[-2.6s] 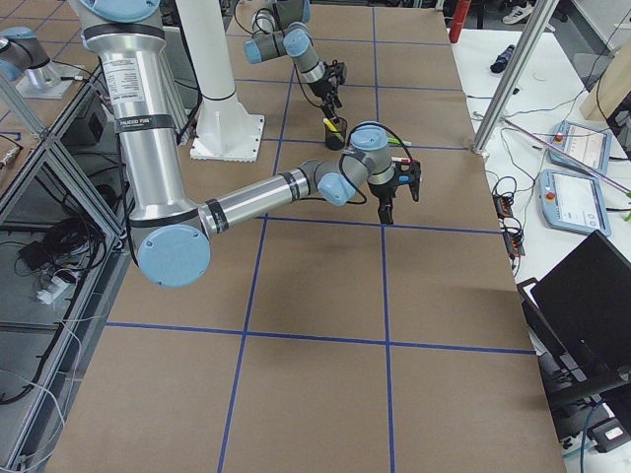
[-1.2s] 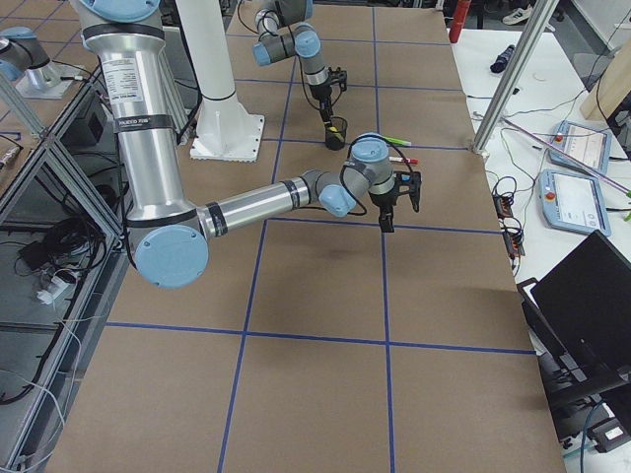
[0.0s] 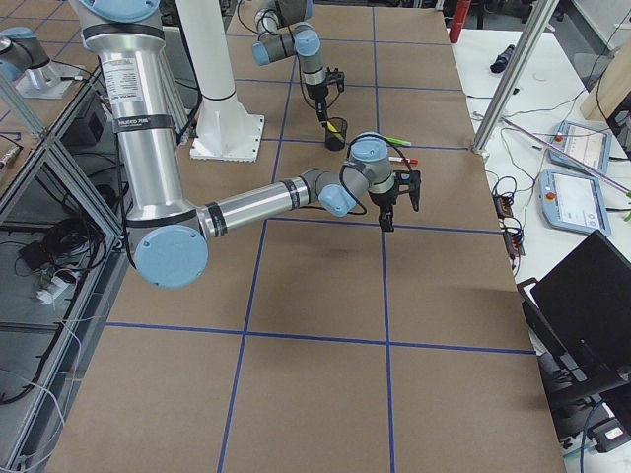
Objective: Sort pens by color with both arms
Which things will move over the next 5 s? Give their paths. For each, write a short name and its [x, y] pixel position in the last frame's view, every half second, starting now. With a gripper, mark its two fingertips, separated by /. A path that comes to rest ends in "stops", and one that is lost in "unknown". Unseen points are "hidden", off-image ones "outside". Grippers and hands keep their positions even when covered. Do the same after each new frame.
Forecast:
yellow marker pen: [334, 131] [335, 131] [336, 126] [338, 120] [339, 115] [356, 95] [379, 97] [402, 106] [402, 111] [399, 116] [396, 120]
robot's left gripper: [326, 118]/[326, 125] [325, 119]/[325, 125] [325, 119]/[325, 125] [326, 121]/[326, 123] [329, 104]/[329, 107] [345, 83]/[345, 85] [380, 88]/[381, 90] [394, 100]/[395, 102] [390, 108]/[391, 110] [388, 111]/[389, 113] [386, 113]/[387, 115]

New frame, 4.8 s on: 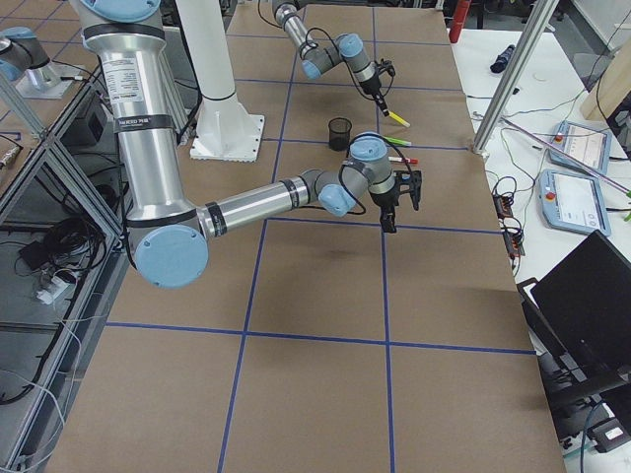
robot's left gripper: [387, 112]/[388, 114] [383, 109]/[387, 117] [381, 97]/[384, 107] [379, 59]/[378, 72] [375, 18]/[370, 29] outside/[360, 7] outside/[355, 3] outside/[351, 3] stops
robot's right gripper: [395, 207]/[393, 232] [395, 208]/[393, 232] [396, 205]/[394, 230] [397, 216]/[397, 241] [393, 241]/[397, 268] [365, 275]/[370, 305] [361, 282]/[365, 314] [365, 283]/[368, 315] [364, 283]/[367, 315] [363, 283]/[366, 315] [357, 289]/[359, 321]

